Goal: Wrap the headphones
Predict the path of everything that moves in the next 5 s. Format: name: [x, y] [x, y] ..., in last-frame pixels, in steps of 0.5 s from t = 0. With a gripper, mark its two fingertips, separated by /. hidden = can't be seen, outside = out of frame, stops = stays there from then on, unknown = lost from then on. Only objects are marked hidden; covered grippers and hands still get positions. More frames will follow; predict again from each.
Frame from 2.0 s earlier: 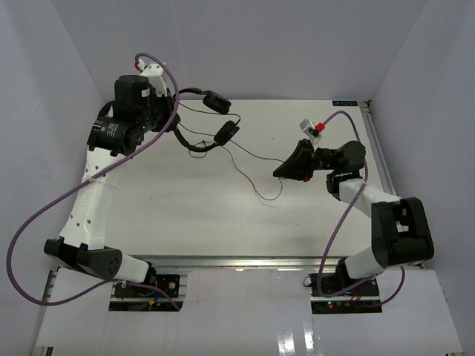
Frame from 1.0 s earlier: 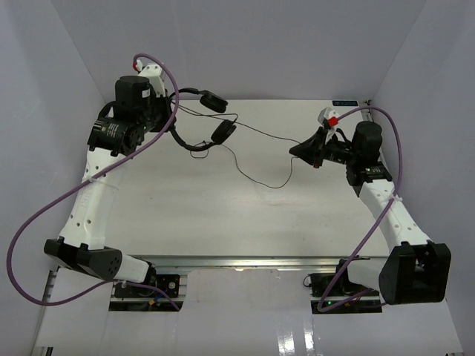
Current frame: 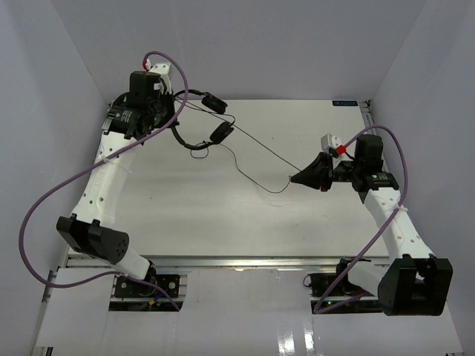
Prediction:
black wired headphones: [203, 120] [202, 118] [203, 118] [201, 122] [199, 114] [197, 121] [203, 148] [213, 171] [226, 178] [231, 177] [237, 148]
robot's left gripper: [173, 117]/[175, 117] [174, 116]/[176, 116] [176, 117]/[178, 117] [174, 122]/[176, 122] [170, 115]/[172, 115] [165, 119]/[167, 119] [168, 152]/[170, 152] [190, 169]/[191, 170] [205, 174]/[206, 174] [208, 172]/[210, 173] [214, 145]/[216, 145]
robot's right gripper: [290, 178]/[290, 178] [278, 196]/[278, 196] [277, 193]/[277, 192] [283, 181]/[283, 181] [280, 188]/[280, 187] [266, 192]/[266, 192] [260, 145]/[260, 145] [231, 148]/[231, 148] [231, 135]/[231, 135] [237, 139]/[237, 139] [222, 165]/[222, 164]

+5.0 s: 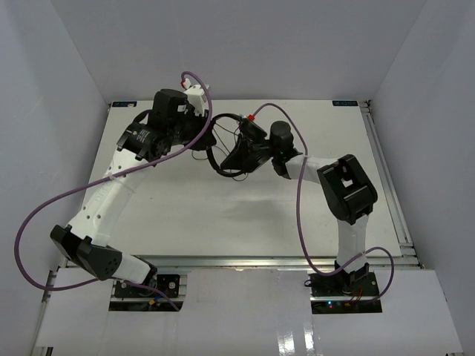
black wired headphones: [237, 145] [239, 133] [240, 111] [230, 100] [196, 88] [192, 101] [197, 129] [212, 162] [221, 173] [227, 172] [232, 156]
robot's left gripper: [214, 141]/[216, 141] [212, 129]/[214, 130] [214, 108]/[216, 108] [201, 98]/[203, 98] [168, 92]/[170, 92] [163, 107]/[165, 107] [172, 132]/[173, 132] [191, 159]/[193, 160] [201, 169]/[203, 170] [207, 169]/[208, 170] [211, 151]/[213, 152]
robot's right gripper: [220, 167]/[219, 166] [211, 196]/[210, 196] [208, 210]/[207, 209] [211, 216]/[211, 216] [232, 210]/[232, 210] [239, 186]/[239, 185] [243, 163]/[243, 163] [240, 135]/[240, 134] [239, 124]/[240, 124] [244, 123]/[244, 123] [226, 154]/[226, 153]

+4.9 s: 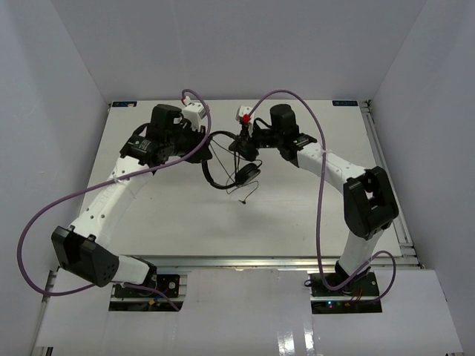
black wired headphones: [232, 159] [233, 136] [226, 107] [203, 90] [189, 89] [180, 99] [195, 151] [205, 150] [215, 149] [197, 127] [193, 115]
robot's left gripper: [211, 155]/[212, 156] [211, 132]/[213, 132] [199, 101]/[201, 101] [174, 85]/[176, 84] [151, 88]/[153, 88] [155, 110]/[156, 109] [172, 152]/[174, 152] [194, 161]/[195, 161] [193, 152]/[195, 151] [176, 131]/[177, 130] [178, 132]/[179, 131]
robot's right gripper: [228, 148]/[228, 148] [210, 169]/[210, 168] [217, 200]/[216, 198] [224, 211]/[223, 210] [226, 208]/[225, 208] [232, 200]/[232, 200] [238, 148]/[238, 148] [239, 138]/[239, 138] [267, 126]/[267, 125] [259, 156]/[259, 156] [223, 162]/[223, 162]

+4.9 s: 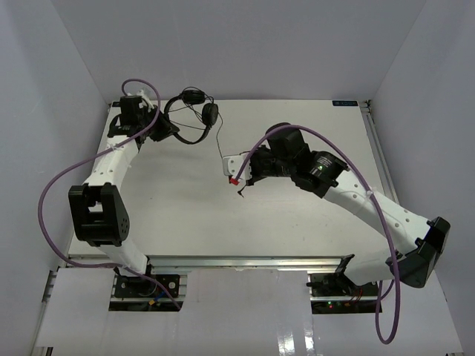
black wired headphones: [192, 116] [196, 111] [193, 109] [189, 101] [186, 96] [183, 95] [180, 96] [181, 102] [198, 115] [218, 138] [223, 160]
robot's left gripper: [177, 130]/[178, 129] [183, 129]/[184, 128] [186, 128]/[187, 127] [184, 120]/[185, 119] [186, 115]/[187, 114] [190, 118]/[190, 117] [187, 117]/[187, 116] [184, 123]/[184, 121] [184, 130]/[185, 128] [205, 146]/[206, 146] [203, 164]/[204, 164]
robot's right gripper: [236, 163]/[236, 163] [221, 166]/[221, 166] [244, 150]/[244, 150] [232, 169]/[232, 169] [225, 177]/[225, 177] [227, 180]/[227, 179] [232, 179]/[232, 179] [226, 189]/[226, 189] [222, 187]/[222, 187] [223, 176]/[223, 175] [233, 161]/[233, 161]

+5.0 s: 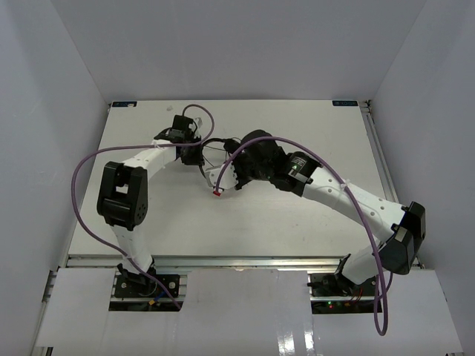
black wired headphones: [223, 160] [231, 166] [228, 156] [220, 142] [215, 138] [209, 132] [208, 140] [208, 160] [203, 164] [186, 139] [181, 136]
robot's left gripper: [203, 164]/[204, 163] [212, 167]/[214, 167] [212, 162]/[214, 162] [209, 150]/[210, 150] [209, 144]/[210, 143] [209, 138]/[209, 138] [199, 138]/[200, 138] [196, 185]/[197, 184] [190, 179]/[191, 179] [169, 153]/[171, 152] [167, 146]/[168, 146]
robot's right gripper: [233, 162]/[233, 162] [236, 154]/[236, 153] [237, 158]/[237, 158] [259, 151]/[259, 151] [283, 154]/[283, 154] [274, 153]/[274, 153] [308, 128]/[309, 128] [303, 115]/[303, 115] [302, 128]/[303, 128] [293, 159]/[293, 159] [258, 193]/[258, 193]

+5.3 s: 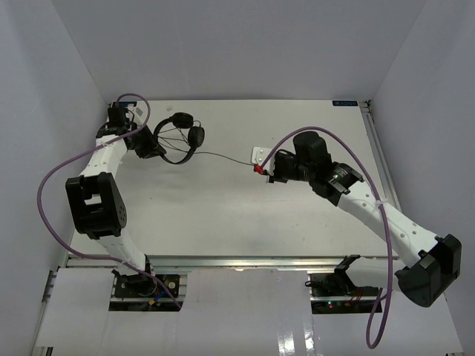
black wired headphones: [180, 137] [197, 156] [219, 183] [232, 185] [241, 182] [243, 169] [238, 144] [230, 141] [221, 152] [221, 162] [223, 162]
robot's left gripper: [164, 152]/[165, 152] [178, 168]/[180, 167] [197, 187]/[198, 187] [211, 189]/[213, 189] [222, 180]/[224, 180] [225, 170]/[226, 170] [212, 144]/[214, 144] [204, 137]/[206, 137] [200, 164]/[202, 163] [203, 177]/[205, 177] [206, 174]/[207, 174]
robot's right gripper: [258, 168]/[258, 168] [241, 152]/[241, 152] [231, 149]/[231, 148] [228, 134]/[229, 134] [246, 128]/[246, 128] [248, 136]/[248, 136] [239, 161]/[239, 160] [237, 169]/[237, 169] [237, 179]/[237, 179] [235, 191]/[235, 191] [234, 191]/[235, 191]

